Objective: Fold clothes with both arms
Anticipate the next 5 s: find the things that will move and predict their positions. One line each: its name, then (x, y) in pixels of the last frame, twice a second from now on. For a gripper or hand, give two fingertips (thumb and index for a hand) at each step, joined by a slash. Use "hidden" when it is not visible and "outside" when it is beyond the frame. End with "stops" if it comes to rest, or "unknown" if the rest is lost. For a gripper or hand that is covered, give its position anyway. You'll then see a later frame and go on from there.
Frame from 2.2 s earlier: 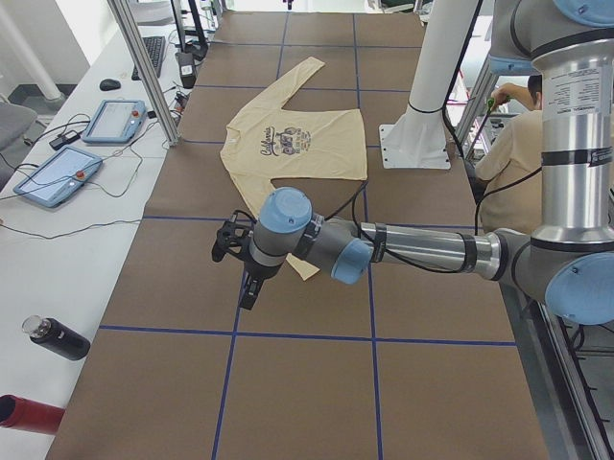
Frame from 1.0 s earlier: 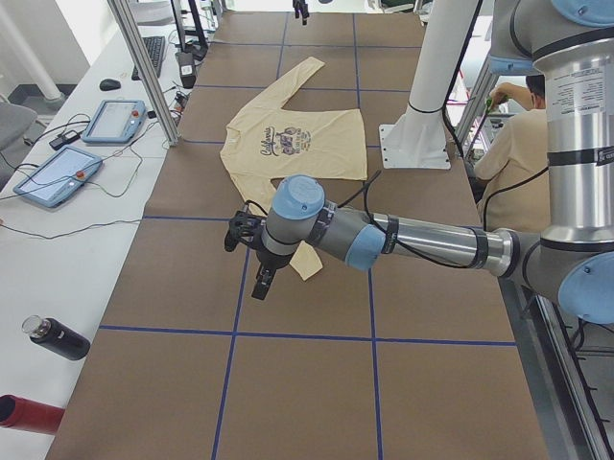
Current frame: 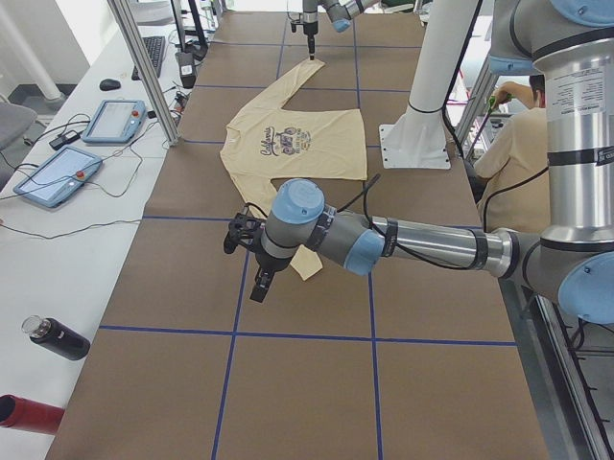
robot's left gripper: (256, 296)/(267, 264) (255, 296)/(267, 264) (255, 296)/(267, 264) (255, 295)/(267, 263) (256, 284)/(270, 253) (256, 282)/(271, 252) (257, 277)/(273, 248) (267, 264)/(280, 236) (285, 270)/(292, 243) (295, 283)/(301, 259) (299, 282)/(302, 267)
robot's right gripper: (312, 61)/(311, 55) (311, 61)/(311, 57) (312, 59)/(312, 58) (311, 57)/(311, 56) (297, 63)/(297, 63) (269, 97)/(269, 97) (254, 131)/(255, 131) (250, 150)/(252, 148) (242, 149)/(252, 142) (241, 124)/(252, 119) (243, 115)/(254, 111)

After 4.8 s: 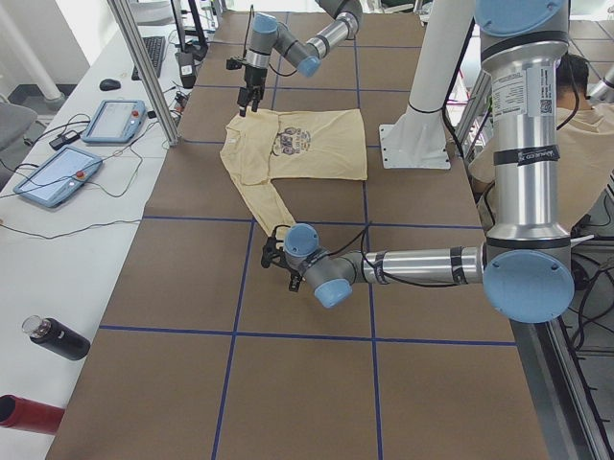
robot's left gripper: (296, 284)/(301, 263) (301, 281)/(305, 269) (303, 280)/(306, 269) (303, 281)/(306, 270) (304, 275)/(305, 273) (305, 231)/(305, 231) (274, 150)/(274, 150) (250, 98)/(250, 98) (254, 81)/(254, 81) (260, 85)/(260, 84) (259, 88)/(257, 74)
robot's right gripper: (243, 116)/(254, 112) (243, 115)/(254, 110) (244, 115)/(255, 110) (245, 115)/(255, 111) (245, 115)/(256, 111) (254, 96)/(263, 93) (261, 60)/(268, 57) (271, 39)/(275, 34) stops

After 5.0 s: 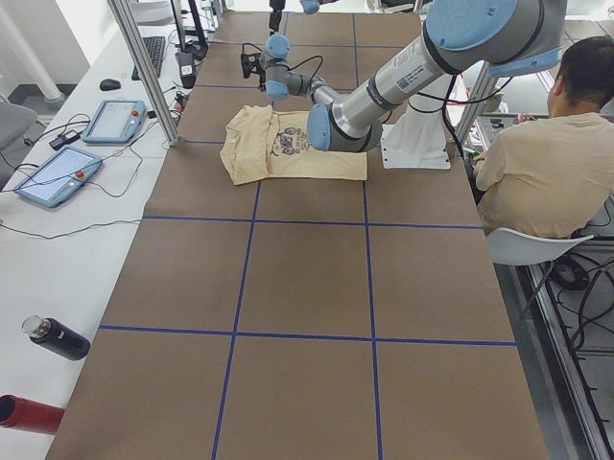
robot's left gripper: (259, 89)/(256, 73) (256, 106)/(255, 87) (252, 140)/(254, 121) (252, 159)/(257, 140) (254, 165)/(259, 146) (255, 165)/(259, 146) (255, 164)/(259, 145) (255, 164)/(259, 145) (267, 163)/(268, 143) (321, 169)/(317, 151) (353, 175)/(348, 162)
robot's right gripper: (272, 38)/(277, 33) (281, 56)/(289, 52) (312, 90)/(322, 86) (342, 107)/(352, 101) (350, 114)/(360, 108) (351, 113)/(360, 108) (352, 112)/(358, 108) (355, 110)/(356, 110) (357, 108)/(357, 108) stops

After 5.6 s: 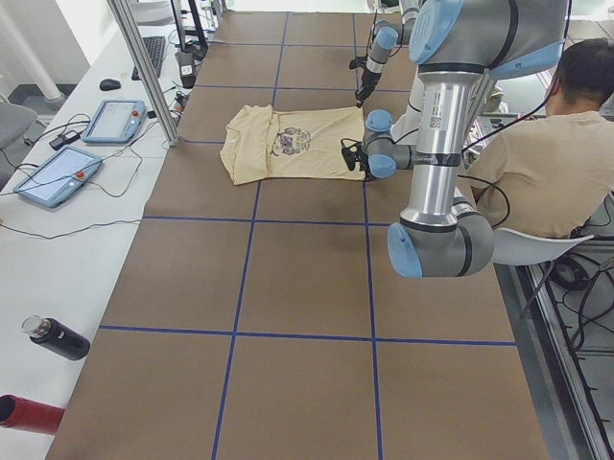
pale yellow long-sleeved shirt: (292, 144) (292, 142) (292, 141) (290, 140) (283, 142) (275, 142) (267, 143) stops
operator's hand: outside outside outside outside outside outside (526, 118)/(520, 117) (525, 118)/(519, 117) (526, 114)/(521, 112) (527, 111)/(524, 106) (528, 108)/(526, 101)
robot's left gripper: (366, 180)/(361, 170) (366, 180)/(362, 173) (364, 173)/(364, 172) (371, 151)/(371, 151) (340, 140)/(340, 140) (285, 153)/(285, 152) (260, 154)/(260, 154) (242, 163)/(242, 163) (233, 169)/(233, 169) (233, 173)/(233, 173) (234, 179)/(233, 173)
robot's right gripper: (358, 107)/(359, 107) (359, 107)/(359, 107) (359, 107)/(359, 106) (359, 96)/(359, 96) (339, 90)/(339, 90) (298, 85)/(298, 85) (267, 85)/(267, 85) (248, 97)/(249, 97) (247, 103)/(247, 103) (246, 107)/(247, 107) (242, 109)/(246, 104)

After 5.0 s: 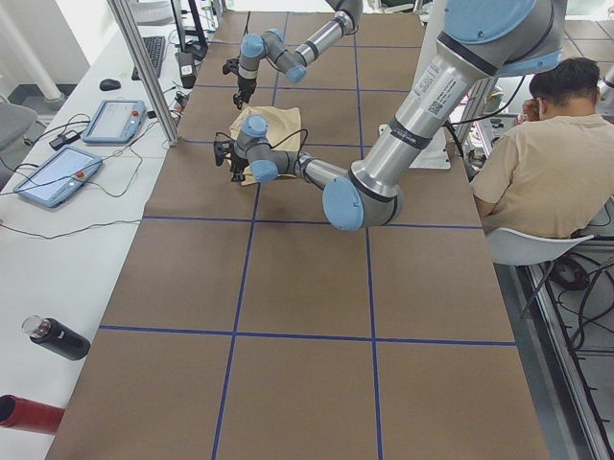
pale yellow long-sleeved shirt: (265, 145) (265, 145) (265, 145) (267, 144) (276, 139) (285, 135) (307, 128) (319, 126) (330, 125) stops
operator's hand: (529, 107)/(527, 101) (526, 114)/(522, 111) (525, 119)/(519, 118) stops
robot's left gripper: (234, 180)/(233, 172) (236, 177)/(235, 166) (237, 176)/(236, 166) (238, 180)/(237, 169) (239, 183)/(238, 172) (240, 178)/(239, 168) (250, 164)/(248, 153) (276, 154)/(273, 143) (312, 162)/(307, 151) (330, 163)/(325, 154) (327, 163)/(322, 155)
robot's right gripper: (241, 109)/(247, 104) (252, 102)/(264, 95) (283, 105)/(296, 100) (290, 111)/(302, 108) (294, 111)/(298, 110) (308, 101)/(308, 101) (359, 101)/(360, 101) (394, 106)/(396, 102) (342, 96)/(353, 88) (309, 85)/(320, 78) (307, 85)/(319, 77)

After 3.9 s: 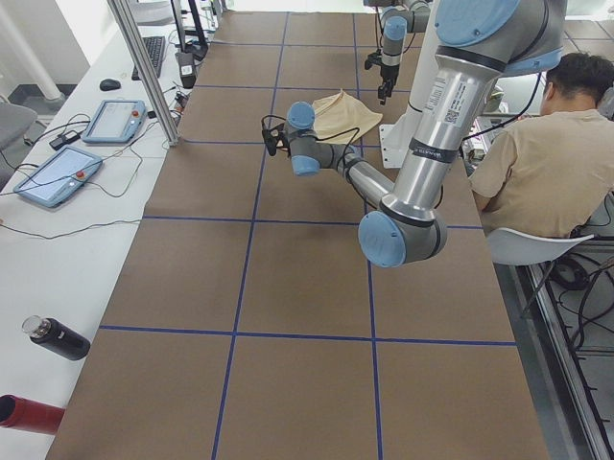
pale yellow long-sleeved shirt: (330, 125) (329, 126) (328, 127) (325, 127) (323, 128) (314, 135) (299, 147) stops
robot's left gripper: (307, 161)/(302, 150) (329, 163)/(324, 153) (328, 163)/(323, 154) (324, 165)/(320, 157) (320, 161)/(320, 161) (282, 161)/(282, 160) (237, 163)/(236, 160) stops
robot's right gripper: (352, 98)/(363, 90) (310, 86)/(322, 78) (307, 85)/(319, 77) (307, 85)/(319, 77) (307, 85)/(319, 77) (307, 85)/(319, 77) (311, 91)/(323, 83) (326, 111)/(340, 104) (329, 124)/(344, 120) (330, 131)/(345, 127) (334, 133)/(349, 128)

